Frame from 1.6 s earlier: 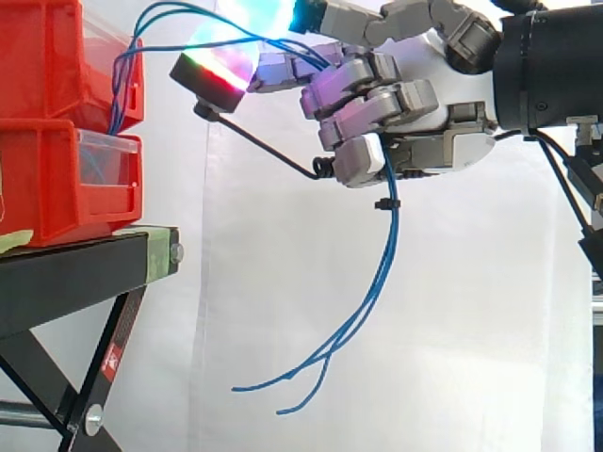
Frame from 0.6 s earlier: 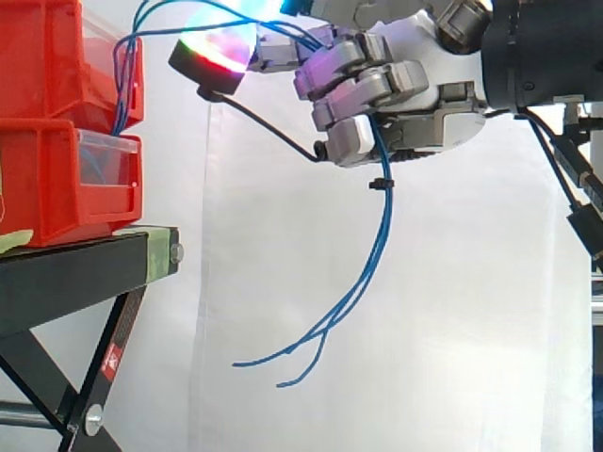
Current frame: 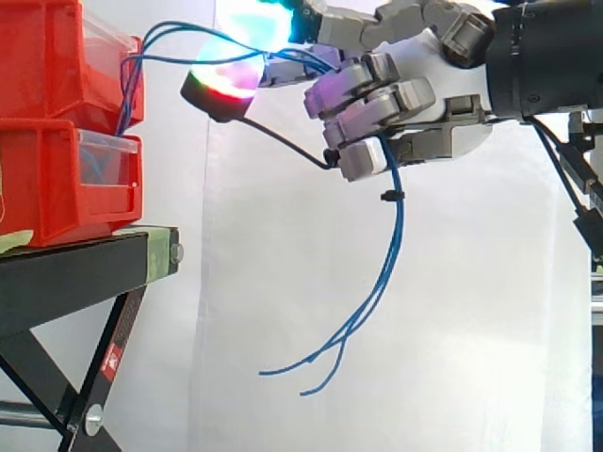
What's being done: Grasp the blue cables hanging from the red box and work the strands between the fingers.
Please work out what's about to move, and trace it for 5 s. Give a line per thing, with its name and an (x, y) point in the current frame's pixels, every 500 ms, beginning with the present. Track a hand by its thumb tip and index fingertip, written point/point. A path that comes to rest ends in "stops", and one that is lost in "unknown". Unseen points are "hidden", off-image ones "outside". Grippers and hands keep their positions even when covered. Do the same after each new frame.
blue cable bundle: (381, 133) (390, 150) (396, 163) stops
five-fingered robot hand: (243, 33)/(229, 62) (250, 60)/(235, 90) (255, 82)/(238, 113) (252, 88)/(230, 116) (253, 90)/(228, 117) (254, 96)/(224, 120) (254, 100)/(222, 120) (254, 105)/(219, 120) (256, 108)/(217, 119) (261, 96)/(222, 113) (266, 48)/(230, 105)

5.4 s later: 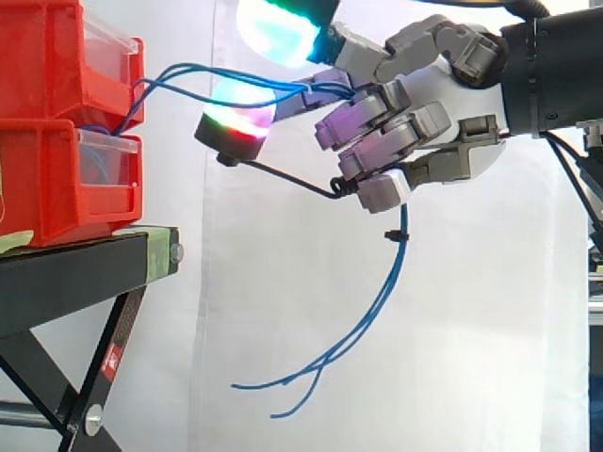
five-fingered robot hand: (266, 42)/(242, 98) (264, 50)/(240, 100) (261, 59)/(241, 99) (259, 68)/(241, 99) (255, 74)/(238, 102) (253, 81)/(235, 106) (255, 94)/(226, 105) (258, 107)/(217, 103) (260, 114)/(210, 102) (262, 94)/(212, 102) (264, 53)/(222, 99)

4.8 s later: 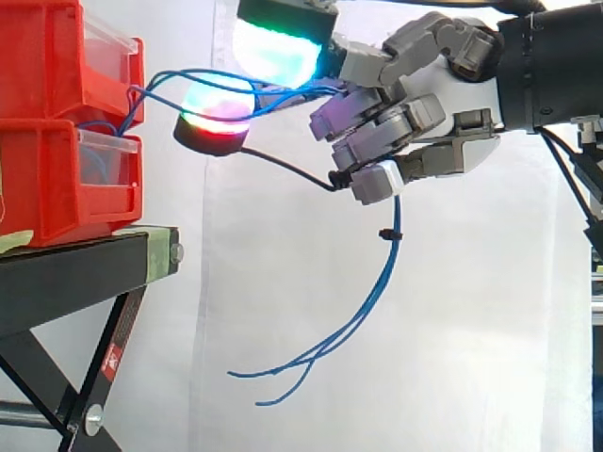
blue cable bundle: (387, 163) (387, 161) (386, 159) (384, 157) (383, 155) (383, 155) (382, 155) (381, 152) (377, 144) (372, 135) (371, 135)
five-fingered robot hand: (266, 65)/(219, 100) (261, 35)/(227, 98) (257, 48)/(225, 96) (252, 62)/(223, 94) (249, 73)/(220, 92) (250, 79)/(216, 93) (249, 90)/(211, 94) (249, 94)/(198, 88) (243, 83)/(197, 72) (238, 72)/(191, 60) (242, 83)/(191, 57)

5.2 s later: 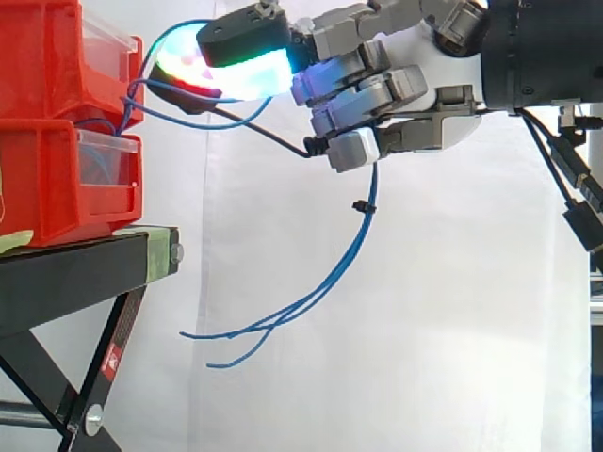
five-fingered robot hand: (243, 88)/(190, 56) (241, 79)/(191, 50) (238, 45)/(185, 32) (248, 4)/(185, 42) (252, 2)/(194, 44) (256, 0)/(204, 46) (250, 2)/(206, 49) (241, 5)/(208, 52) (236, 9)/(209, 55) (234, 14)/(210, 57) (233, 21)/(210, 59)

